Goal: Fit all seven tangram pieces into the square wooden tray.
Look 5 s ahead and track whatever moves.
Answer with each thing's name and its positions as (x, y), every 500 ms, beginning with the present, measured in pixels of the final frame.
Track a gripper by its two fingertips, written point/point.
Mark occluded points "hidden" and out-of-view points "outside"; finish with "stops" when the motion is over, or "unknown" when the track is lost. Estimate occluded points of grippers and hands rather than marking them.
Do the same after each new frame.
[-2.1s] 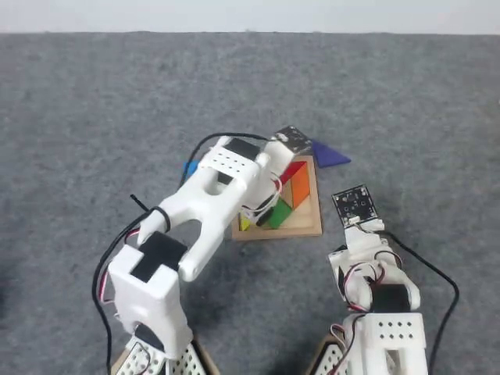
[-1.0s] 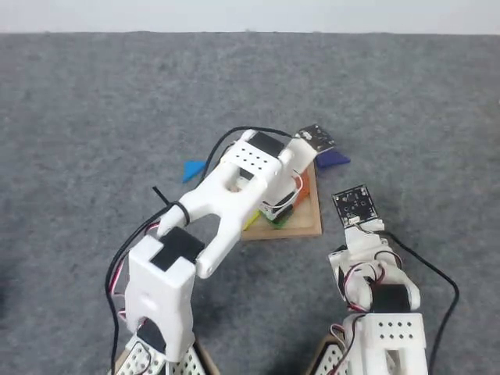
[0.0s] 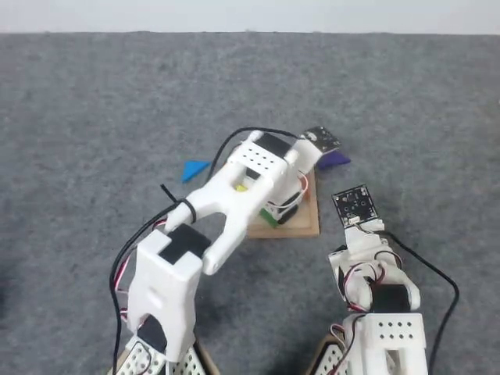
purple triangle: (327, 156) (327, 156) (327, 156) (326, 154) (325, 152) (321, 146) hidden (315, 133) hidden hidden hidden
left gripper: (271, 205)/(278, 211) (265, 190)/(272, 195) (237, 167)/(246, 171) (205, 171)/(214, 174) (172, 175)/(182, 176) (159, 177)/(169, 177) stops
right gripper: (348, 263)/(358, 261) (349, 261)/(359, 259) (351, 246)/(362, 243) (340, 212)/(351, 207) (329, 178)/(340, 172) (320, 159)/(330, 152) (321, 154)/(332, 149) (325, 146)/(336, 144) (310, 135)/(321, 135) (313, 136)/(324, 136) (323, 152)/(334, 151)

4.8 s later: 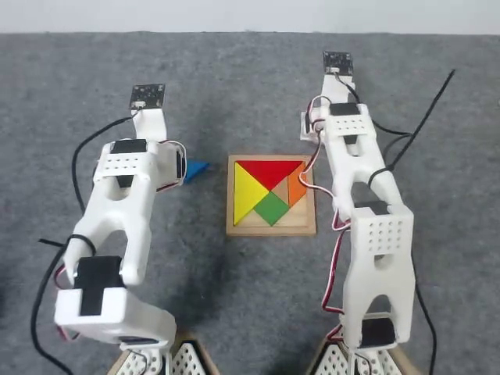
purple triangle: hidden (342, 177) (360, 183) (351, 196) (344, 203) (341, 205) (342, 208) hidden hidden hidden hidden
right gripper: (316, 138)/(327, 138) (334, 173)/(345, 171) (352, 178)/(362, 174) (346, 197)/(354, 190) (345, 208)/(349, 199) (348, 215)/(349, 201) (349, 222)/(349, 204) (346, 222)/(345, 206) (340, 223)/(338, 209) (333, 225)/(330, 211) (328, 225)/(325, 212)

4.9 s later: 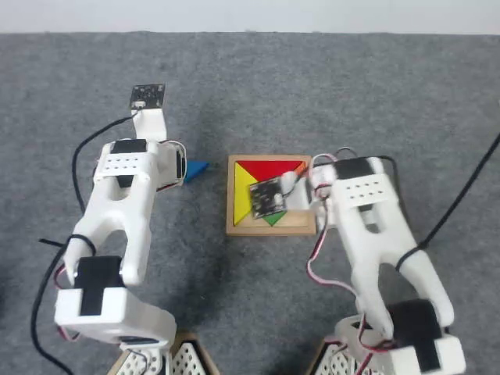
purple triangle: hidden hidden hidden hidden hidden (330, 199) (291, 211) (288, 216) (293, 215) (297, 213) (297, 214)
right gripper: (327, 226)/(324, 213) (332, 224)/(330, 210) (337, 223)/(337, 208) (337, 219)/(336, 204) (336, 214)/(335, 199) (335, 210)/(334, 195) (302, 219)/(295, 205) (299, 220)/(289, 209) (302, 217)/(291, 208) stops

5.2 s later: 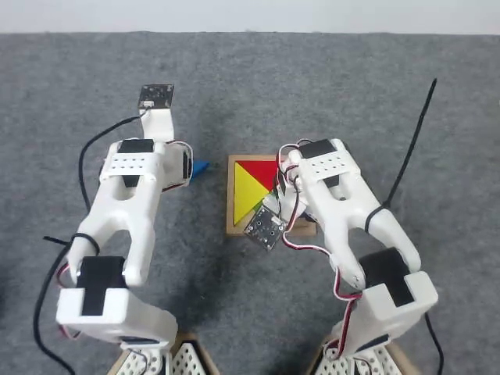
left gripper: (166, 177)/(175, 178) (166, 177)/(175, 178) (166, 177)/(175, 178) (166, 177)/(175, 178) (169, 172)/(184, 175) (178, 159)/(205, 168) (168, 146)/(189, 161) (175, 163)/(193, 178) (177, 165)/(192, 178) (184, 172)/(196, 184) (187, 177)/(202, 189)
right gripper: (307, 216)/(294, 208) (310, 213)/(294, 205) (320, 224)/(313, 215) (335, 243)/(344, 233) (345, 259)/(361, 251) stops

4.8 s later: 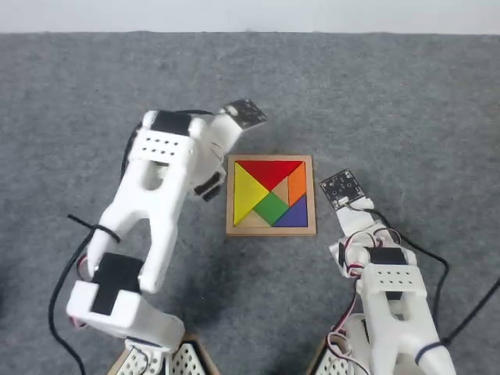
small blue triangle: hidden (190, 173) (185, 172) (189, 180) (197, 193) (199, 197) (201, 196) (203, 188) (202, 174) stops
left gripper: (193, 187)/(205, 200) (177, 160)/(198, 173) (175, 161)/(194, 175) (180, 169)/(195, 181) (189, 185)/(199, 195) (192, 193)/(204, 205) (194, 192)/(208, 205) (193, 184)/(207, 196) (191, 164)/(203, 172) (194, 164)/(207, 172) (193, 166)/(208, 176)

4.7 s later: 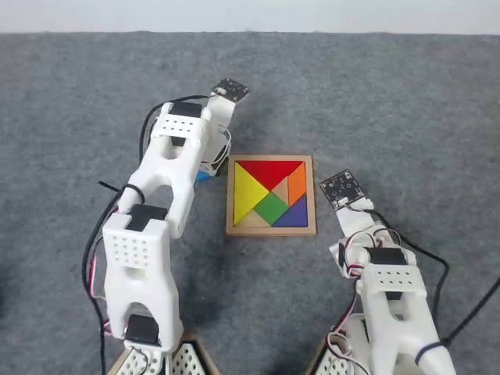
small blue triangle: (200, 174) (200, 173) (199, 173) (200, 169) (201, 157) (201, 156) hidden hidden hidden (177, 139) (175, 145)
left gripper: (195, 166)/(209, 174) (192, 167)/(208, 178) (189, 168)/(207, 181) (186, 165)/(206, 178) (187, 145)/(206, 154) (200, 145)/(220, 154) (191, 145)/(209, 154) (182, 146)/(198, 154) (172, 136)/(188, 143) (168, 130)/(185, 136) (168, 141)/(184, 148)

